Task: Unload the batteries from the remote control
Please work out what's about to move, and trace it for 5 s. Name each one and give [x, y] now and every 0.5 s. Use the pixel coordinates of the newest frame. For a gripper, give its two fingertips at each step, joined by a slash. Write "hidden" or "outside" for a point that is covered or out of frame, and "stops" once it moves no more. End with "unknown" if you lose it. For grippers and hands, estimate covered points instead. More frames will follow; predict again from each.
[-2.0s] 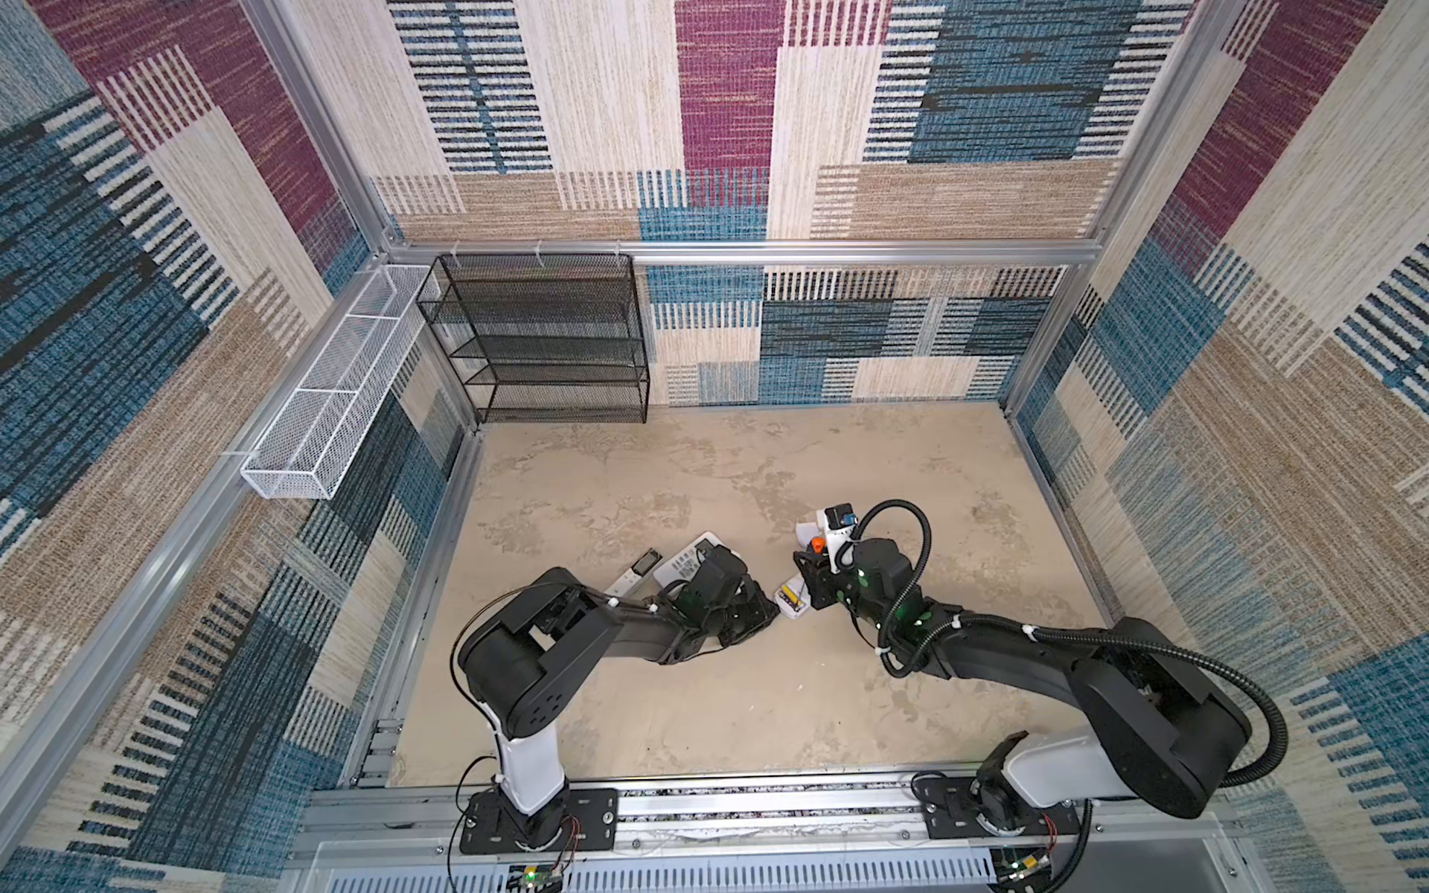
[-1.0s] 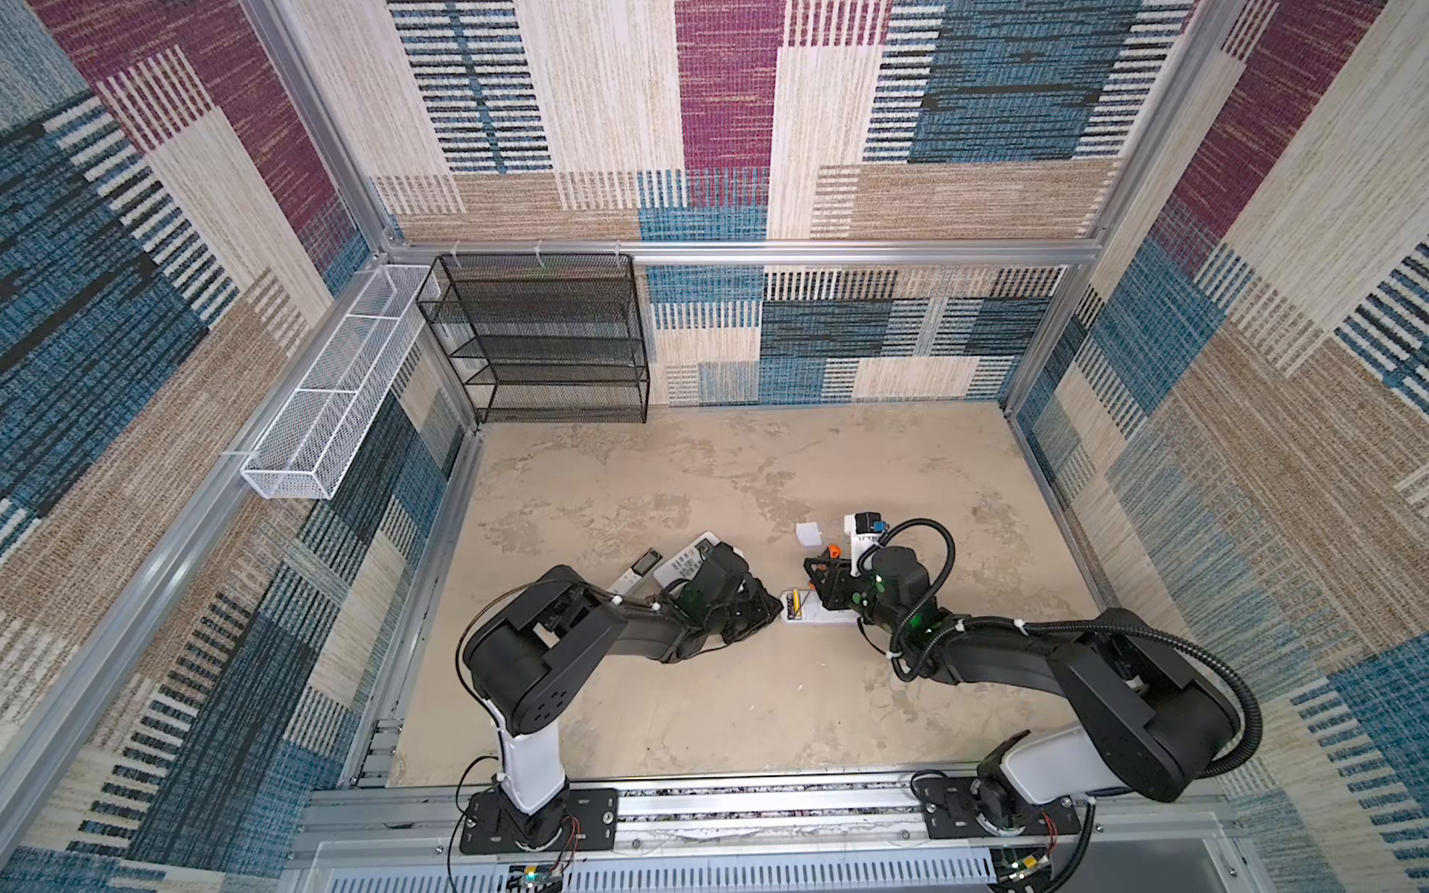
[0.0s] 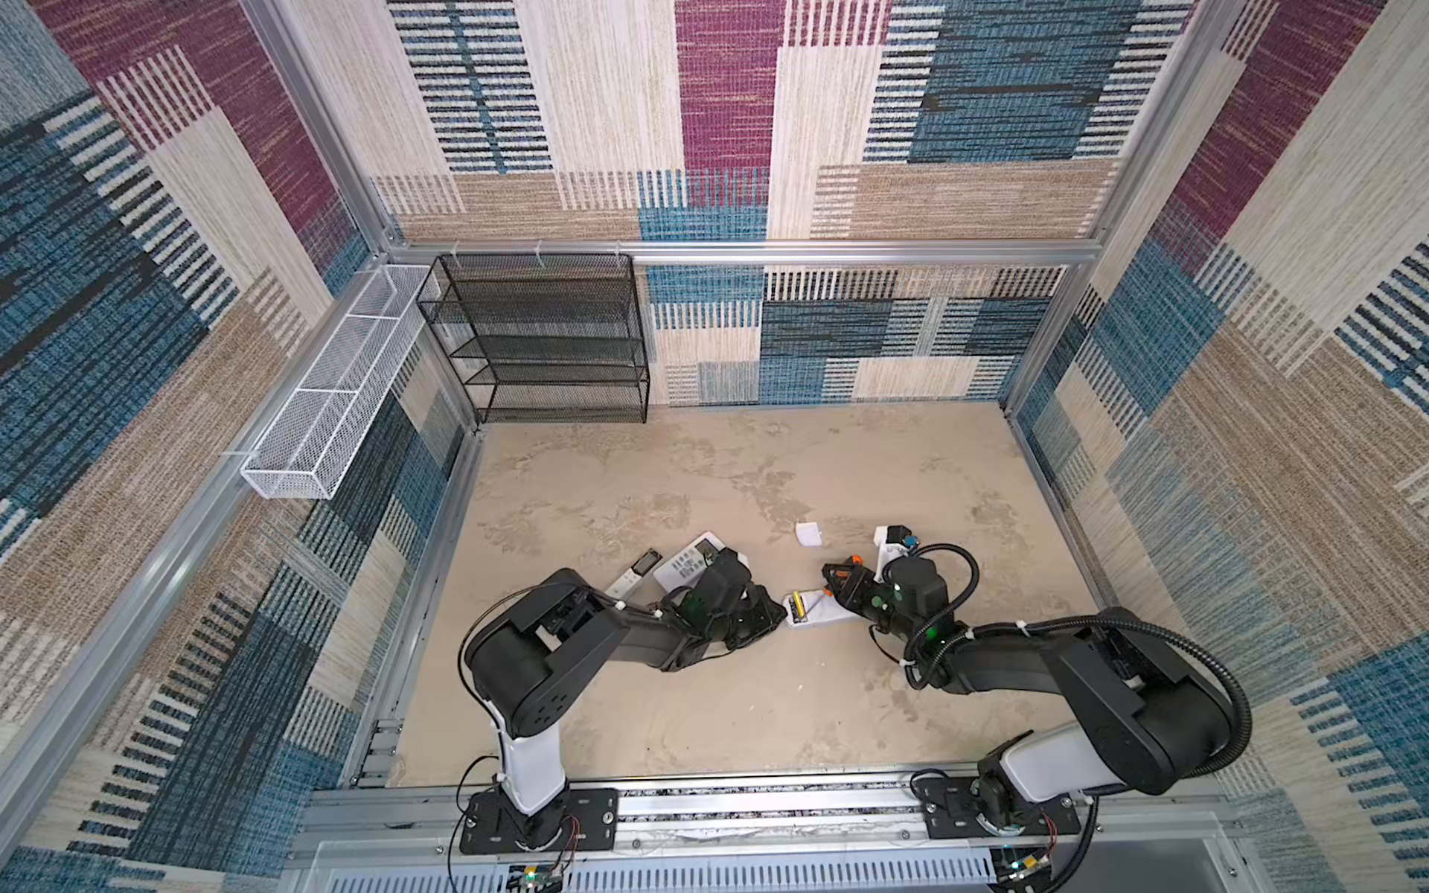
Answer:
robot's right gripper: [826, 568]/[834, 572] [829, 570]/[837, 575] [833, 572]/[840, 579] [835, 573]/[842, 580] [836, 572]/[843, 579] [837, 569]/[845, 575] [835, 568]/[844, 574] [832, 557]/[840, 562] [827, 556]/[836, 562] [820, 550]/[828, 555] [815, 540]/[823, 544]

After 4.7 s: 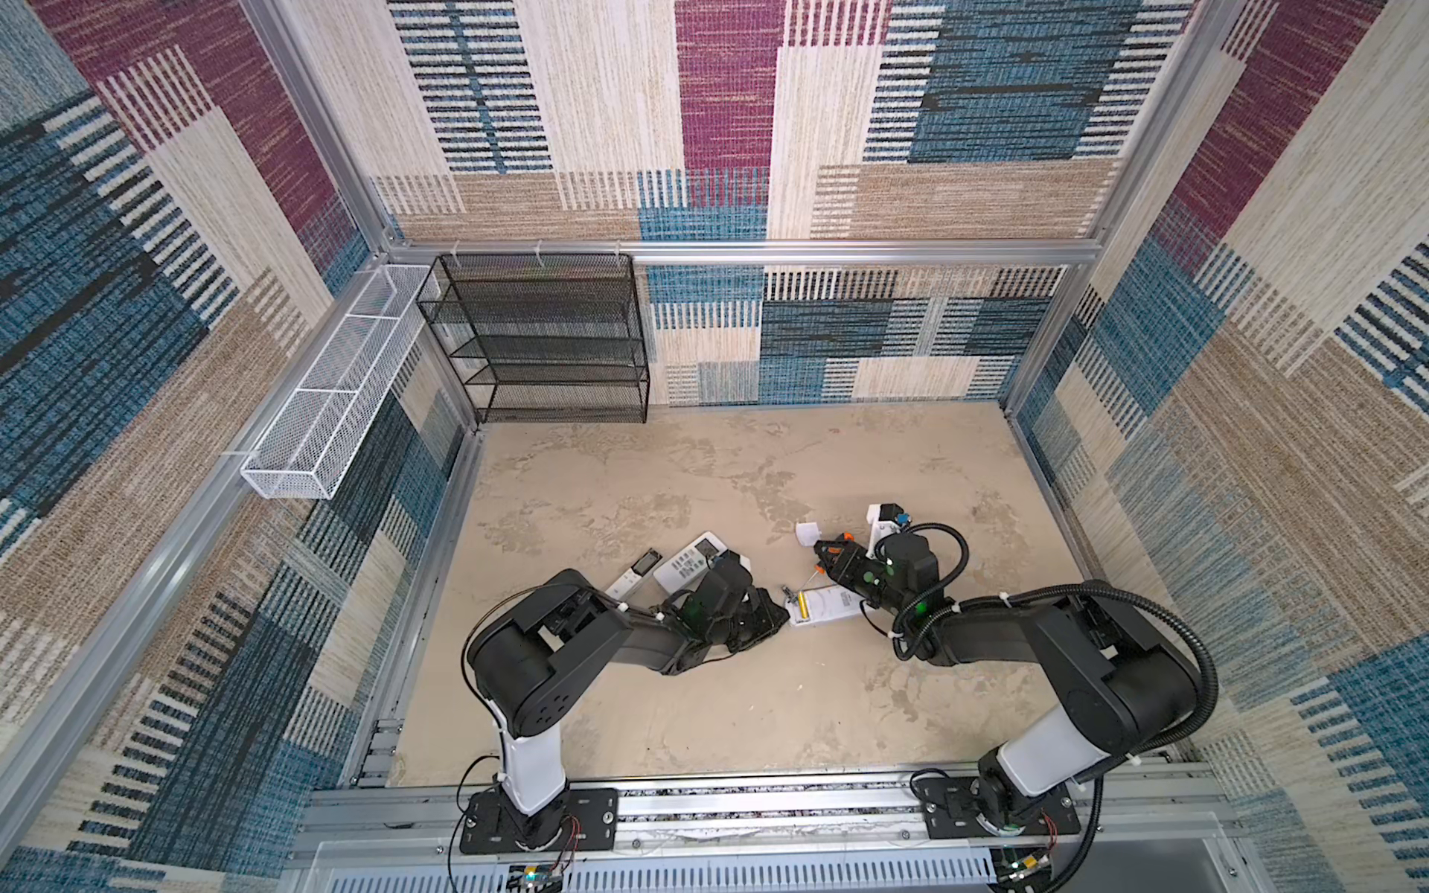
orange and black screwdriver: [826, 560] [820, 554] [815, 547] [817, 550] [825, 559] [819, 560] [822, 558] [819, 565] [809, 561] [799, 557] [792, 555]
robot's right gripper: [818, 544]/[826, 549] [812, 536]/[821, 540] [803, 529]/[812, 533] [809, 512]/[819, 515] [818, 537]/[830, 538] [805, 542]/[817, 542] [807, 537]/[820, 536] [806, 547]/[818, 546] [797, 550]/[808, 551] [783, 538]/[795, 538] [776, 542]/[788, 541]

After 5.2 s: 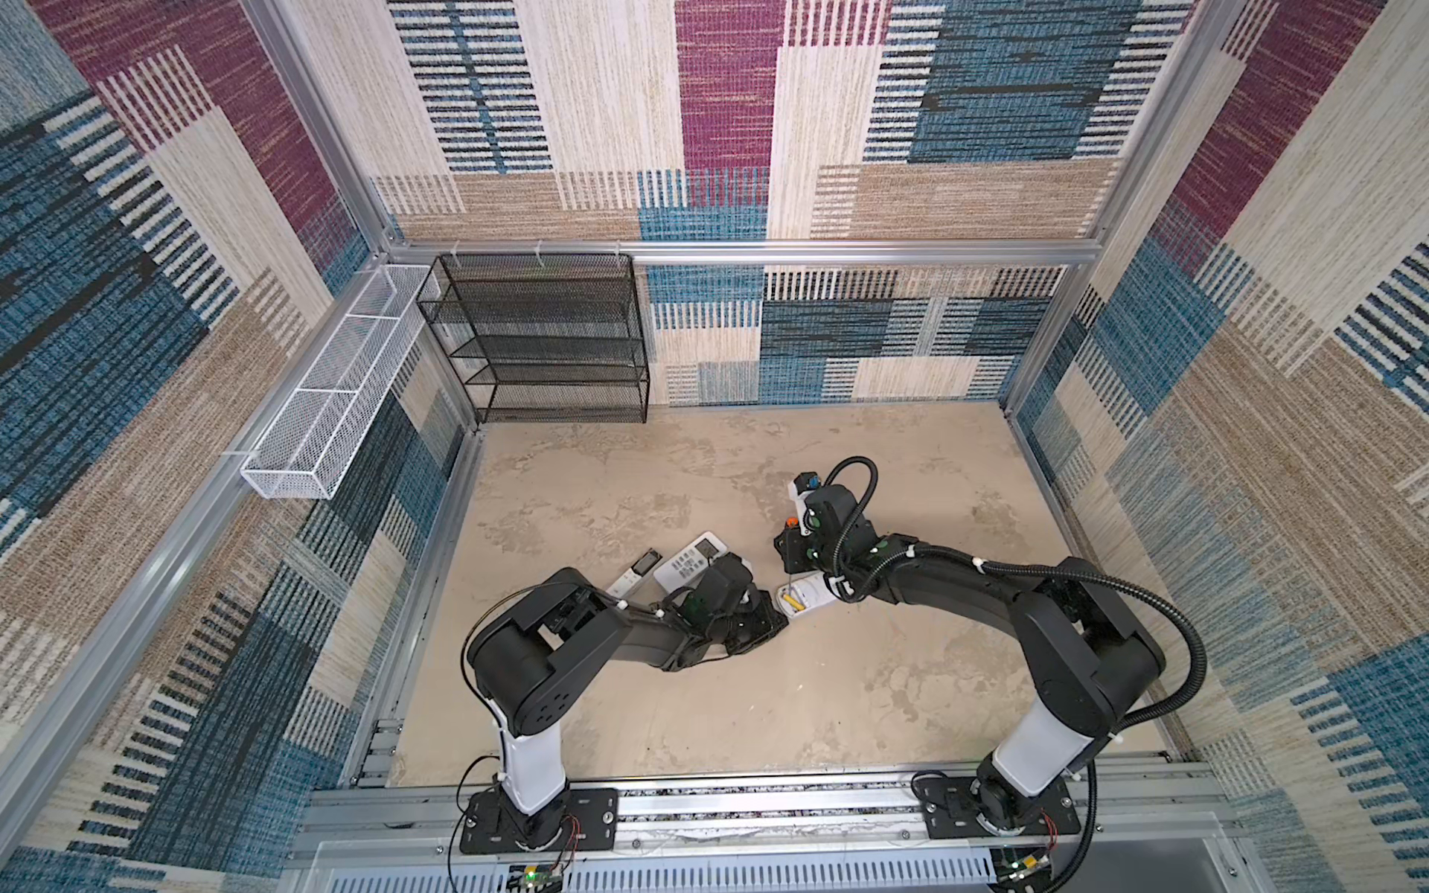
orange and black screwdriver: [790, 554] [795, 563] [804, 568] [811, 567] [854, 592] [907, 626] [901, 610] [902, 586] [920, 575] [925, 588] [919, 593]
yellow battery: [788, 596] [796, 606] [806, 613] [819, 620] [853, 635] [891, 652] stops
robot's left gripper: [786, 622]/[787, 621] [784, 628]/[787, 626] [804, 631]/[807, 630] [806, 628]/[808, 627] [805, 628]/[808, 627] [800, 626]/[802, 625] [791, 626]/[793, 625] [777, 602]/[783, 600] [696, 576]/[711, 574] [680, 578]/[700, 578] [682, 546]/[718, 557]
robot's right gripper: [775, 542]/[788, 540] [782, 555]/[795, 552] [788, 554]/[801, 551] [793, 553]/[806, 549] [821, 536]/[835, 535] [899, 614]/[914, 618] [890, 607]/[904, 612] [891, 563]/[905, 567] [913, 559]/[928, 561] [915, 582]/[934, 585] [902, 566]/[929, 570]

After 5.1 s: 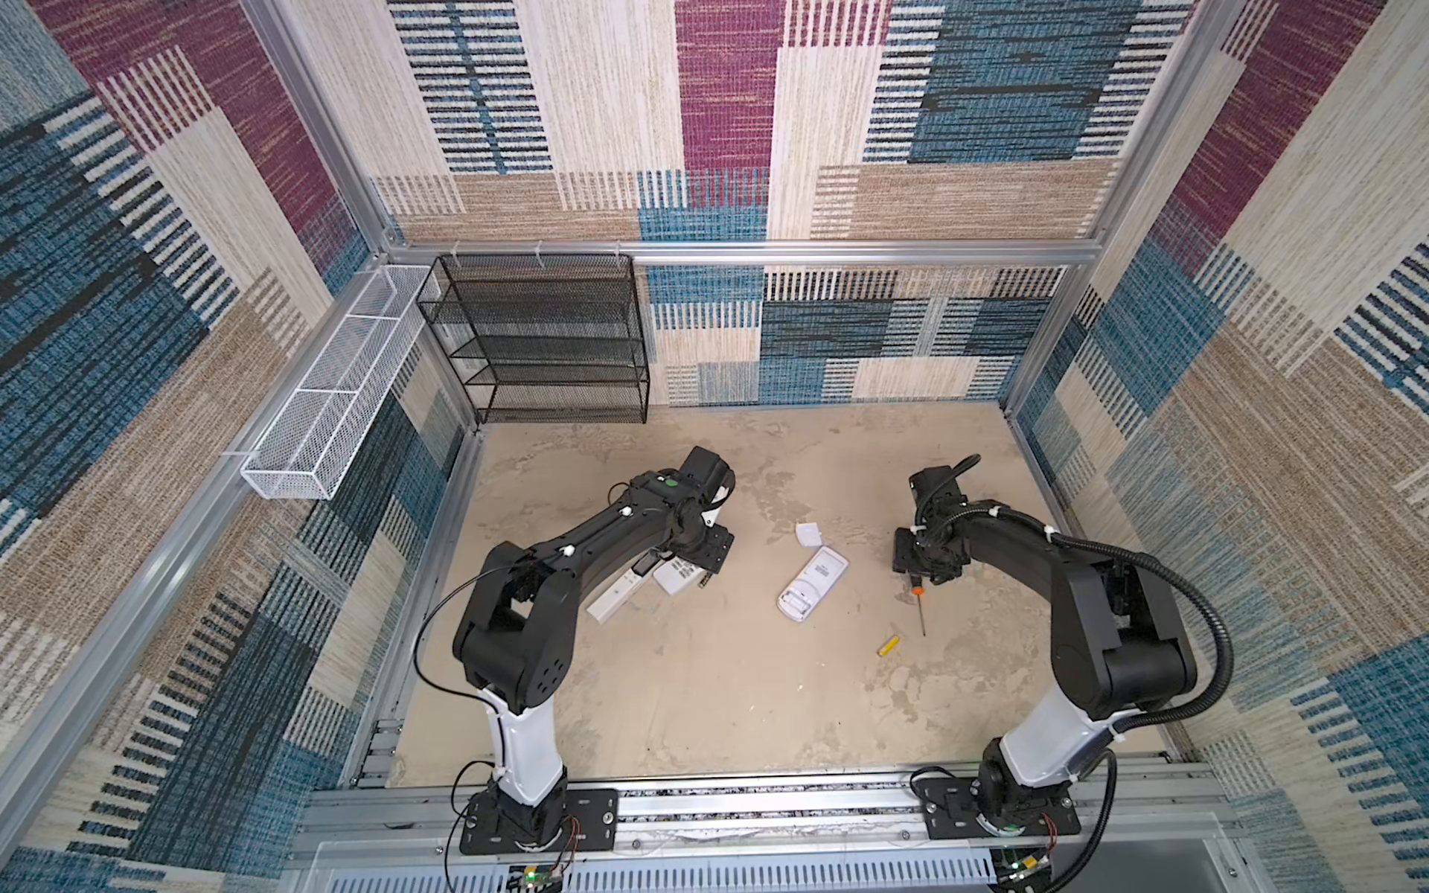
white remote with display and green batteries: [690, 563] [692, 563] [694, 563] [696, 546] [709, 544] [717, 545] [712, 545] [716, 535] [699, 555] [689, 562] [680, 552]
orange and black screwdriver: [918, 594] [899, 595] [880, 596] [879, 596] [880, 596] hidden [880, 596] hidden [880, 596] [880, 596] hidden
robot's left gripper: [685, 544]/[720, 559] [691, 538]/[723, 559] [694, 546]/[720, 563] [693, 530]/[718, 545] [704, 514]/[734, 517] [705, 523]/[734, 511] [698, 523]/[727, 511] [666, 531]/[716, 502] [669, 556]/[698, 523] [686, 555]/[691, 546] [660, 537]/[665, 530]
robot's right gripper: [898, 563]/[926, 568] [887, 540]/[918, 544] [877, 541]/[906, 545] [860, 533]/[885, 538] [792, 544]/[812, 546] [727, 556]/[747, 555] [711, 562]/[717, 562] [721, 556]/[729, 554] [718, 585]/[726, 577] [722, 584]/[729, 575] [721, 542]/[760, 517]

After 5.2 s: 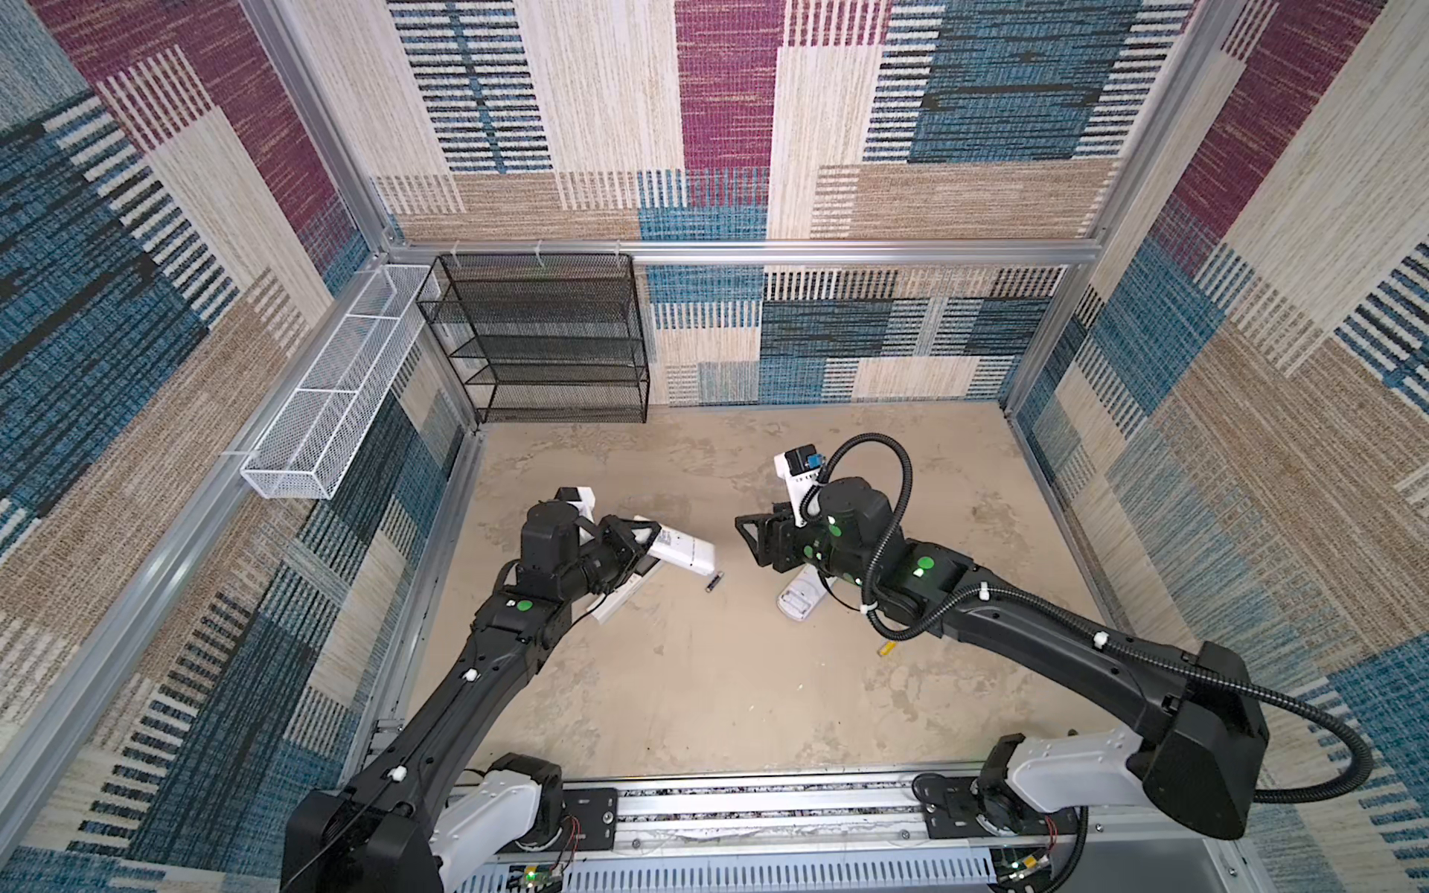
white remote with display and green batteries: [676, 547] [692, 522] [694, 525] [697, 527] [691, 529] [688, 529] [692, 533] [697, 538] [722, 595] [739, 619] [745, 624]
white battery cover: [703, 558] [723, 536] [726, 538] [728, 540] [722, 542] [719, 540] [723, 534] [728, 527] hidden hidden hidden
robot's left gripper: [655, 533]/[659, 527] [672, 507]/[675, 503] [672, 507]/[674, 503] [674, 510]/[677, 505] [673, 515]/[676, 511] [671, 515]/[674, 511] [671, 520]/[674, 515] [679, 521]/[682, 517] [706, 577]/[710, 572] [735, 604]/[739, 599] [734, 606]/[738, 601]
robot's right gripper: [737, 522]/[773, 509] [716, 524]/[739, 525] [720, 528]/[729, 531] [721, 530]/[734, 535] [722, 540]/[731, 543] [722, 538]/[727, 540] [716, 535]/[718, 537] [724, 520]/[726, 521] [748, 500]/[751, 500] [763, 521]/[766, 520] [754, 519]/[772, 512]

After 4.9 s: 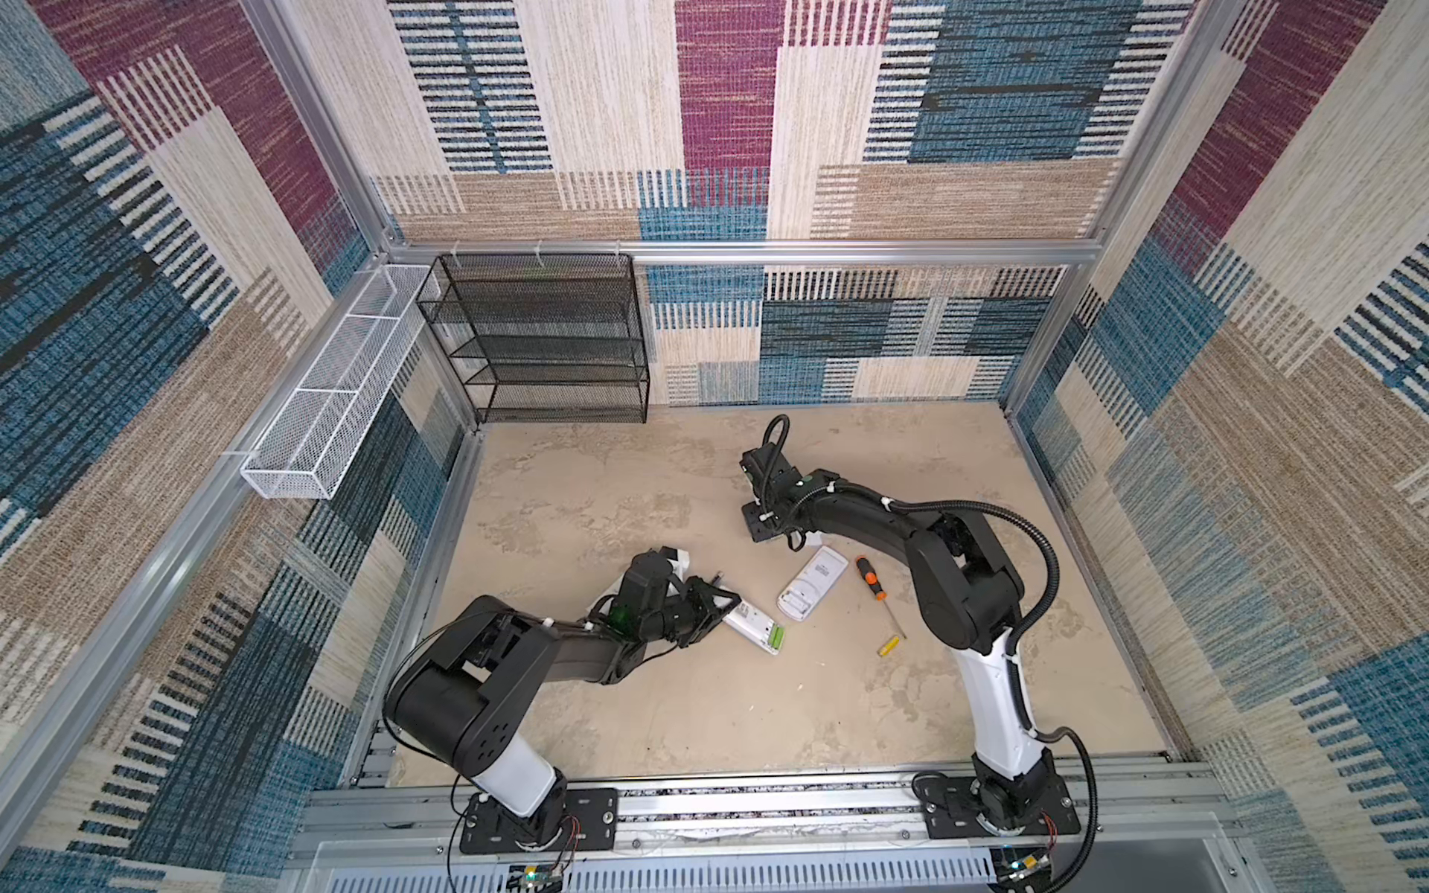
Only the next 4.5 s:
white remote with display and green batteries: [748, 621] [735, 638] stops
orange and black screwdriver: [880, 596] [880, 596] [880, 596] [880, 596] [882, 594] [883, 586] [860, 594] [843, 578] [832, 557] [824, 554]
yellow battery: [889, 645] [889, 645] [889, 645] [880, 647] [838, 658] [788, 668] [773, 671] stops
robot's left gripper: [736, 604]/[740, 599] [716, 626]/[725, 618] [690, 639]/[711, 622] [663, 643]/[685, 626] [702, 688]/[719, 681] [737, 671]/[751, 665] [714, 702]/[727, 697] [760, 624]/[779, 624] [815, 594]/[835, 598] [826, 594]/[828, 594]
robot's right gripper: [756, 522]/[773, 516] [795, 502]/[817, 499] [858, 554]/[883, 555] [863, 573]/[884, 574] [873, 569]/[881, 569] [868, 563]/[880, 563] [843, 579]/[855, 580] [831, 542]/[841, 544] [820, 520]/[828, 522] [813, 518]/[821, 521]

